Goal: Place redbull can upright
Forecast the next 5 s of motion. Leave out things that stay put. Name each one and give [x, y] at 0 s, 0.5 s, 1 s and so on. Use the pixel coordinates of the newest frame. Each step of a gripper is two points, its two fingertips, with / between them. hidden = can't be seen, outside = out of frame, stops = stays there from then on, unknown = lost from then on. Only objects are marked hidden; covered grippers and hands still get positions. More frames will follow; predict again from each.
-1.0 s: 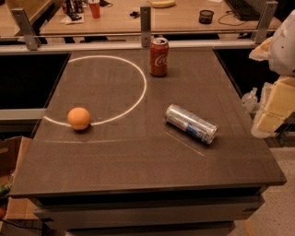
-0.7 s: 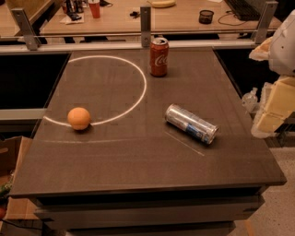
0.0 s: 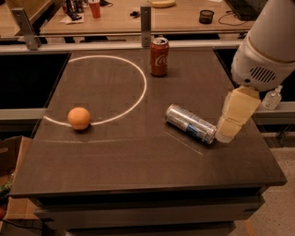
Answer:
silver and blue Red Bull can: [191, 124] [191, 124] [191, 124] [191, 124] [191, 124] [191, 124] [191, 124] [191, 115] [189, 99] [178, 91] [181, 83]
robot gripper: [222, 139]/[244, 74] [202, 141]/[228, 78] [181, 144]/[211, 82] [167, 145]/[200, 87] [165, 144]/[198, 92] [169, 139]/[196, 100] [177, 130]/[189, 111] [177, 120]/[188, 102] [175, 101]/[184, 85] [167, 91]/[177, 76] [174, 83]/[183, 69]

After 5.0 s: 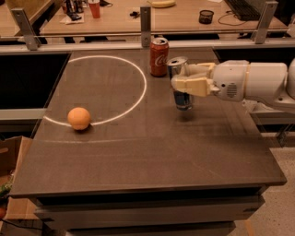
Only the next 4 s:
silver and blue Red Bull can: [181, 83] [182, 77] [184, 78] [186, 84] [190, 93] [194, 102] [195, 109] [195, 117] [194, 123]
robot gripper: [174, 83]/[183, 69] [177, 79]/[187, 65] [178, 82]/[188, 67] [180, 88]/[189, 72] [183, 95]/[195, 81] [187, 104]/[201, 90] [189, 112]/[202, 97] [188, 119]/[202, 105] [188, 125]/[201, 111]

